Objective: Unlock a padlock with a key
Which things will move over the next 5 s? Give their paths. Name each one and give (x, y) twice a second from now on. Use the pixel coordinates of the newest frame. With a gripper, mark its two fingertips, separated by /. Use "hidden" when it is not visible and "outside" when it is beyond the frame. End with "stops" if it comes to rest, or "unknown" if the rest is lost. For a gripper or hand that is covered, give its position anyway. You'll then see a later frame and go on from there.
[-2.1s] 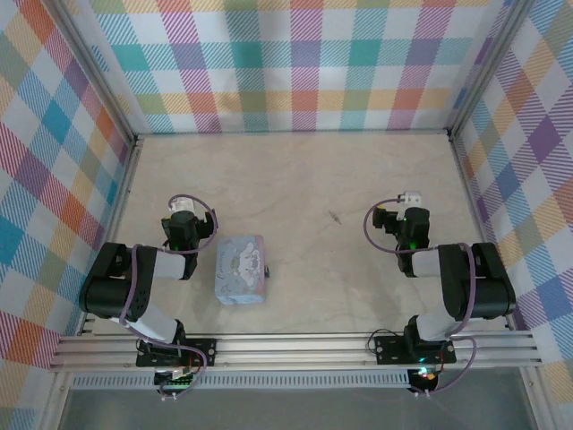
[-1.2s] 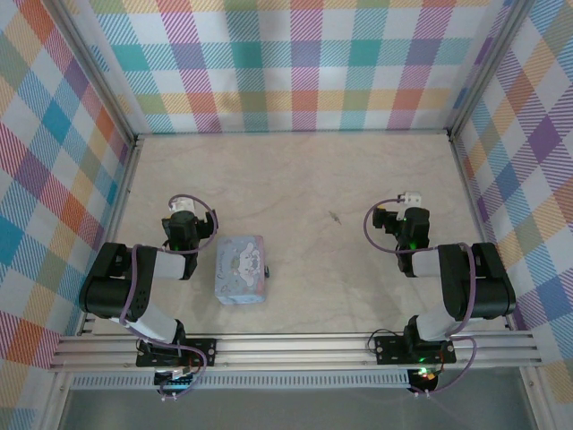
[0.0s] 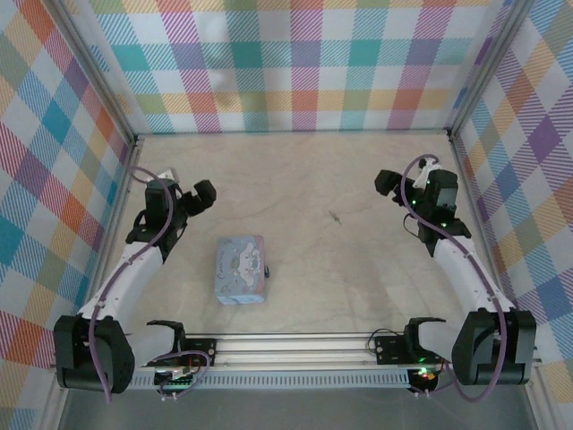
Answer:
light blue cartoon tin box: (240, 270) (240, 270) (251, 270) (257, 268) (262, 266) (270, 262) (287, 249) (288, 232) (288, 223) stops
small blue padlock: (267, 271) (267, 271) (276, 278) (279, 279) (283, 281) (287, 279) (296, 271) (291, 254) (289, 245) stops
robot's left gripper: (174, 196)/(203, 183) (201, 244)/(224, 231) (231, 238)/(252, 228) (246, 227)/(271, 216) (218, 267)/(244, 252) (237, 270)/(263, 255) (254, 243)/(280, 234) (259, 215)/(284, 208) (259, 207)/(284, 200) (258, 207)/(285, 199) (253, 214)/(279, 204)
robot's right gripper: (385, 173)/(411, 183) (335, 214)/(358, 220) (320, 236)/(342, 241) (316, 242)/(338, 248) (297, 229)/(318, 233) (289, 232)/(302, 234) (304, 231)/(314, 232) (308, 216)/(318, 218) (306, 210)/(318, 213) (309, 208)/(325, 212) (332, 202)/(346, 205)

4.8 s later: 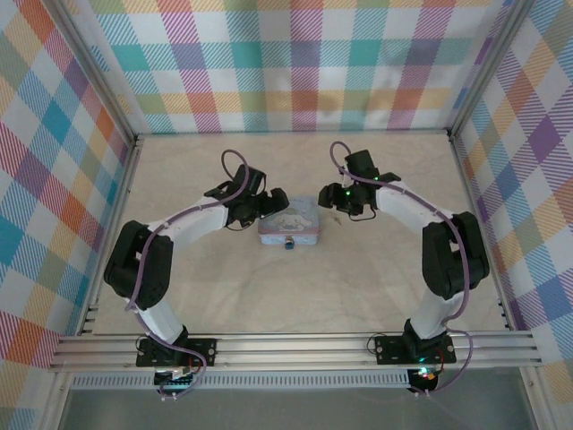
small silver keys: (335, 217) (335, 217) (335, 217) (335, 217) hidden hidden (322, 179) (320, 179) (313, 179) (311, 182) (316, 182)
robot's left gripper: (256, 209)/(282, 200) (245, 223)/(271, 212) (239, 228)/(265, 216) (239, 231)/(264, 218) (240, 232)/(265, 220) (244, 214)/(269, 204) (270, 180)/(286, 172) (293, 168)/(308, 159) (304, 168)/(315, 160) (307, 167)/(315, 162) (309, 165)/(310, 164)
robot's right gripper: (325, 200)/(340, 204) (334, 205)/(345, 207) (332, 213)/(342, 213) (337, 214)/(340, 214) (340, 214)/(340, 214) (343, 193)/(343, 193) (336, 173)/(337, 173) (329, 177)/(329, 177) (322, 177)/(322, 177) stops

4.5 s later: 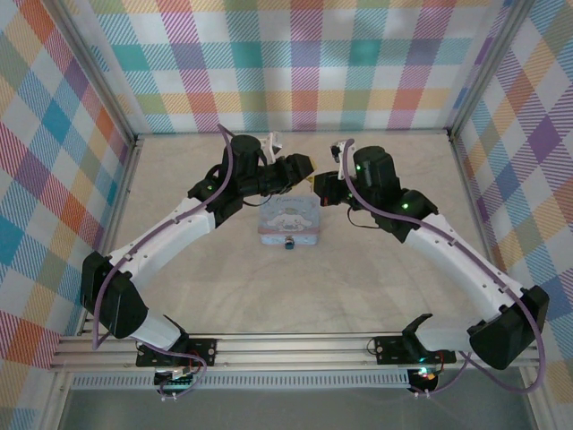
small silver keys: (311, 182) (316, 182) (320, 182) (323, 182) (323, 184) (322, 185) (322, 187) (322, 189) stops
robot's left gripper: (307, 168)/(315, 162) (309, 165)/(310, 164) (303, 169)/(314, 164) (306, 182)/(316, 179) (317, 181)/(323, 183) (321, 182)/(325, 185) (327, 188)/(331, 191) (324, 190)/(327, 192) (323, 191)/(325, 192) stops
robot's right gripper: (318, 175)/(318, 175) (318, 176)/(318, 176) (321, 174)/(321, 174) (334, 167)/(334, 167) (322, 180)/(322, 180) (322, 181)/(322, 181) (322, 176)/(323, 176) (324, 177)/(325, 177) (325, 181)/(325, 182) stops

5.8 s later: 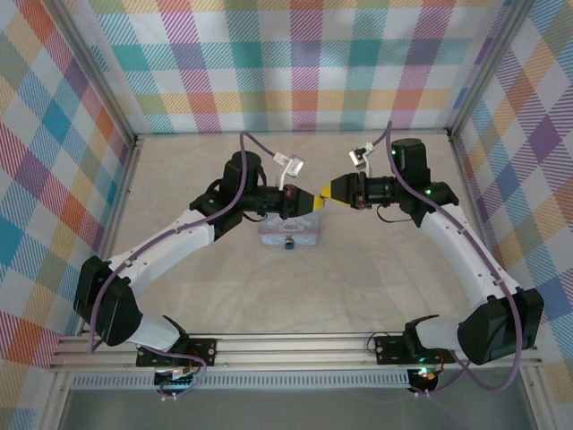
small silver keys: (322, 198) (323, 202) (323, 202) (324, 192) (326, 181) (326, 178) (326, 176) (327, 174) (327, 171) stops
robot's left gripper: (323, 198)/(323, 198) (323, 201)/(323, 201) (317, 195)/(322, 198) (287, 180)/(300, 176) (299, 174)/(307, 162) (304, 173)/(310, 159) (297, 168)/(304, 157) (297, 160)/(304, 155) (312, 163)/(317, 161) (317, 158)/(321, 156) (321, 157)/(322, 157)
robot's right gripper: (323, 190)/(328, 192) (320, 193)/(321, 194) (323, 192)/(323, 192) (334, 175)/(334, 175) (331, 164)/(331, 164) (328, 167)/(328, 167) (333, 161)/(333, 161) (338, 164)/(338, 164) (337, 159)/(337, 159) stops

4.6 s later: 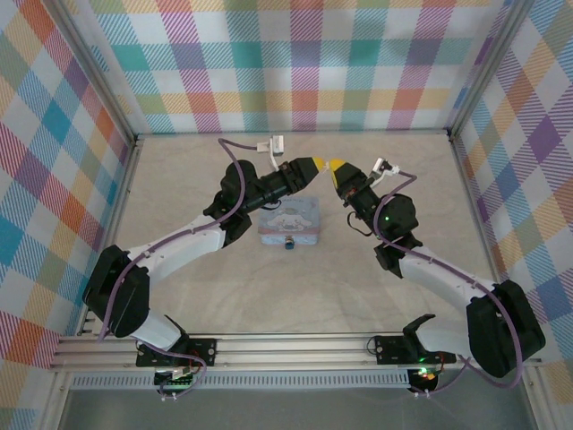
small silver keys: (327, 168) (327, 168) (324, 173) (313, 194) (313, 199) (313, 204) stops
robot's left gripper: (318, 159)/(322, 157) (321, 157)/(322, 157) (321, 160)/(321, 160) (305, 191)/(305, 191) (311, 197)/(311, 197) (313, 198)/(313, 198) (313, 197)/(313, 197) stops
robot's right gripper: (337, 158)/(337, 159) (337, 157)/(337, 157) (346, 167)/(346, 175) (350, 183)/(357, 188) (320, 199)/(323, 200) (315, 202)/(318, 203) (319, 198)/(323, 198) (317, 198)/(320, 198) (318, 199)/(320, 199) stops

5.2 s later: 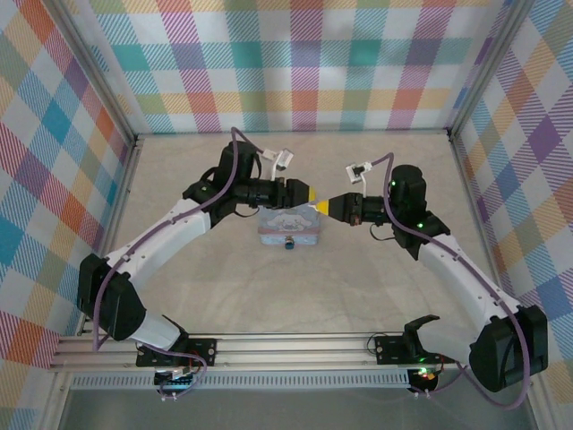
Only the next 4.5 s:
light blue cartoon tin box: (289, 220) (289, 220) (289, 220) (300, 217) (302, 217) stops
small blue padlock: (289, 244) (289, 244) (289, 244) (295, 239) (295, 238) (295, 238) (295, 238) (297, 237) (299, 237) (303, 237)
small silver keys: (314, 209) (332, 202) (340, 209) (339, 212) (337, 204) (335, 191) hidden hidden hidden hidden
robot's left gripper: (305, 192)/(314, 192) (257, 199)/(279, 192) (258, 212)/(281, 204) (270, 197)/(293, 189) (251, 205)/(277, 198) (264, 233)/(289, 235) (280, 235)/(304, 241) (290, 233)/(312, 238) (295, 231)/(314, 237) (303, 234)/(321, 242)
robot's right gripper: (319, 202)/(319, 202) (337, 196)/(337, 196) (345, 203)/(345, 203) (344, 209)/(344, 209) (344, 201)/(344, 201) (339, 183)/(339, 183) (341, 182)/(342, 182) (339, 190)/(339, 190) (335, 189)/(335, 189) (334, 189)/(334, 189)

